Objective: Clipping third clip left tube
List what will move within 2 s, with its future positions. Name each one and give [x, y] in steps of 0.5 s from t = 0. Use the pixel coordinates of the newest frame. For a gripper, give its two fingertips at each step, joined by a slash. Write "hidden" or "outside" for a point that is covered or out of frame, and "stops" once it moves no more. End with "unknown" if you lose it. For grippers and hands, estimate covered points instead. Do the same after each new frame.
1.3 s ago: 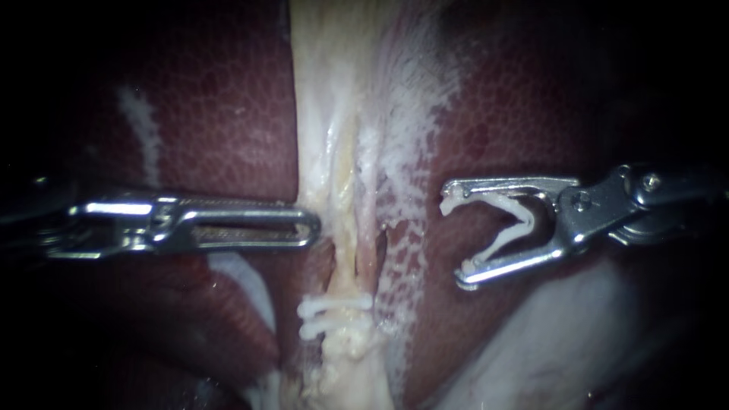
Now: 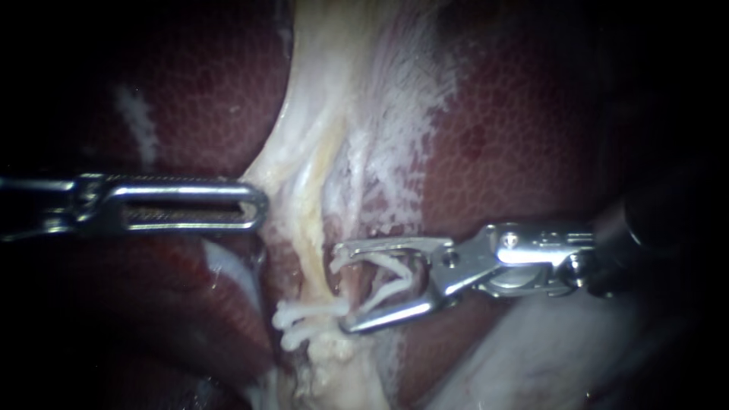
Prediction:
white surgical clip: [371, 282] [345, 295] [334, 305] [304, 304] [302, 270]
right gripper: [335, 247]/[343, 329] [309, 257]/[312, 341] [296, 271]/[303, 353] [266, 272]/[277, 348] [261, 239]/[273, 314]

